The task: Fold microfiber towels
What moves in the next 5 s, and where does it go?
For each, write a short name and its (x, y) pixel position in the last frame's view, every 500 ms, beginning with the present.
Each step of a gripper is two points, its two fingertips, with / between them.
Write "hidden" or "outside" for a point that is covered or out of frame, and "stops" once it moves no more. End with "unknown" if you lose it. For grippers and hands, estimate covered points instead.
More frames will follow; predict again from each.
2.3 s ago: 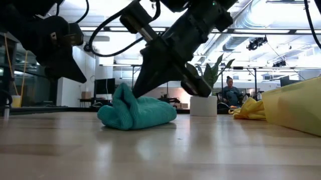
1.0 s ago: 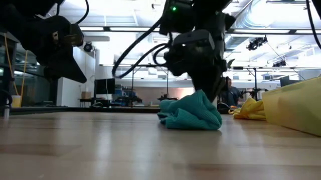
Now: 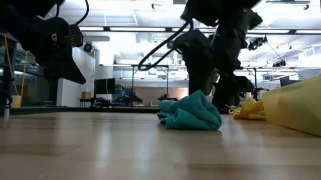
teal microfiber towel: (191, 113) (188, 114) (192, 114) (221, 73) (247, 72) (271, 84) (295, 95) hidden hidden hidden hidden
yellow microfiber towel: (253, 111) (253, 111) (253, 111) (253, 111) (253, 111) (253, 111) (253, 111) (253, 111) (253, 111) (249, 111) (242, 111)
robot's right gripper: (190, 103)/(210, 114) (178, 113)/(199, 124) (191, 127)/(194, 128) (208, 82)/(208, 82) (317, 26)/(317, 26) outside (320, 91)/(319, 93) (315, 71)/(307, 77) (260, 84)/(260, 84) (250, 109)/(250, 109) (233, 113)/(233, 113)

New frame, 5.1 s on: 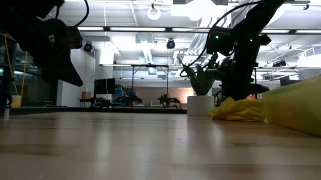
yellow microfiber towel: (241, 111) (207, 111) (166, 110) (129, 107) (129, 107) (129, 107) (129, 107) (140, 99) (153, 87) (165, 76) (168, 82)
robot's left gripper: (80, 79)/(80, 79) (80, 79)/(80, 79) (71, 83)/(71, 83) (72, 76)/(72, 76) (86, 96)/(80, 97) (93, 110)/(84, 113) (88, 109)/(88, 109) (99, 51)/(99, 51) (119, 21)/(119, 21) (163, 0)/(163, 0) (151, 33)/(151, 33)
robot's right gripper: (228, 113)/(228, 113) (197, 119)/(197, 119) (123, 102)/(123, 102) (161, 63)/(161, 63) (188, 66)/(188, 66) (187, 63)/(187, 63) (186, 63)/(186, 63) (175, 51)/(175, 51) (171, 43)/(172, 45) (172, 23)/(175, 40) (179, 22)/(181, 37)

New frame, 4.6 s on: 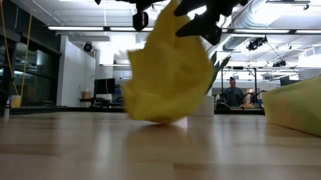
yellow microfiber towel: (168, 74) (169, 83) (169, 93) (170, 102) (161, 102) (152, 102) (143, 102) (143, 102) (143, 102) (145, 96) (147, 89)
robot's left gripper: outside (147, 39)/(147, 39) (130, 54)/(130, 54) (129, 56)/(129, 56) (104, 59)/(104, 59) (90, 51)/(90, 51) (95, 50)/(95, 50) (95, 50)/(95, 50) (95, 50)/(95, 50) stops
robot's right gripper: (174, 18)/(176, 36) (178, 22)/(181, 38) (164, 70)/(167, 74) (146, 100)/(146, 100) (190, 114)/(190, 114) (198, 94)/(198, 94) (173, 63)/(173, 64) (192, 105)/(197, 104) (184, 112)/(197, 117) (170, 109)/(183, 116) (174, 104)/(175, 105)

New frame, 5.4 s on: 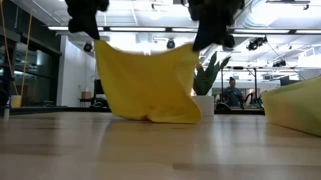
yellow microfiber towel: (148, 84) (146, 67) (113, 72) (64, 98) (64, 99) (64, 99) (64, 99) (74, 98) (84, 96) (97, 93) (126, 81)
robot's left gripper: (97, 35)/(97, 35) (88, 8)/(88, 8) (70, 14)/(70, 14) (46, 49)/(46, 49) (49, 54)/(49, 54) (49, 54)/(49, 54) (49, 54)/(49, 54) (49, 54)/(49, 54) (50, 54)/(50, 54) (65, 38)/(65, 38) (81, 37)/(81, 37)
robot's right gripper: (194, 55)/(194, 55) (196, 21)/(196, 21) (202, 31)/(202, 31) (199, 59)/(199, 59) (147, 72)/(148, 73) (128, 103)/(130, 101) (124, 110)/(124, 107) (124, 115)/(124, 112) (123, 111)/(123, 110) (154, 72)/(154, 72) (175, 31)/(175, 31)

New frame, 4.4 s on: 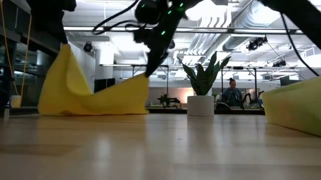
yellow microfiber towel: (91, 95) (120, 83) (137, 75) (133, 76) (129, 93) (144, 99) (137, 101) (130, 102) (136, 105) (142, 109) (139, 114)
robot's left gripper: (64, 38)/(64, 38) (76, 37)/(76, 37) (81, 36)/(81, 36) (64, 44)/(64, 44) (38, 73)/(38, 73) (42, 75)/(42, 75) outside (53, 77)/(53, 77) (75, 84)/(75, 84) (79, 90)/(79, 90) (76, 90)/(81, 90)
robot's right gripper: (145, 78)/(145, 78) (171, 36)/(171, 36) (186, 28)/(186, 28) (191, 41)/(191, 41) (199, 63)/(199, 63) (216, 66)/(216, 66) (236, 84)/(236, 84) (210, 84)/(210, 84) (210, 90)/(210, 90) (211, 91)/(211, 91) (206, 90)/(217, 92)

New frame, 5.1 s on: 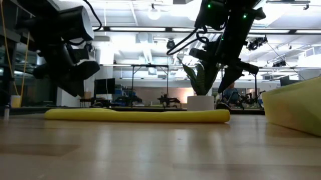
translucent yellow plastic bin: (298, 106) (298, 106) (298, 106) (298, 106) (293, 99) (291, 95) (286, 107) (286, 107) (288, 107) (295, 107) (295, 107)
robot's left gripper: (75, 91)/(81, 91) (81, 89)/(87, 88) (87, 85)/(91, 79) stops
robot's right gripper: (205, 90)/(218, 93) (210, 93)/(222, 97) (209, 103)/(222, 107) (211, 114)/(226, 117) (191, 114)/(205, 120) (196, 115)/(207, 119) (202, 104)/(212, 108) (219, 85)/(221, 90) (240, 88)/(240, 88) (269, 88)/(269, 88) (221, 100)/(228, 103)

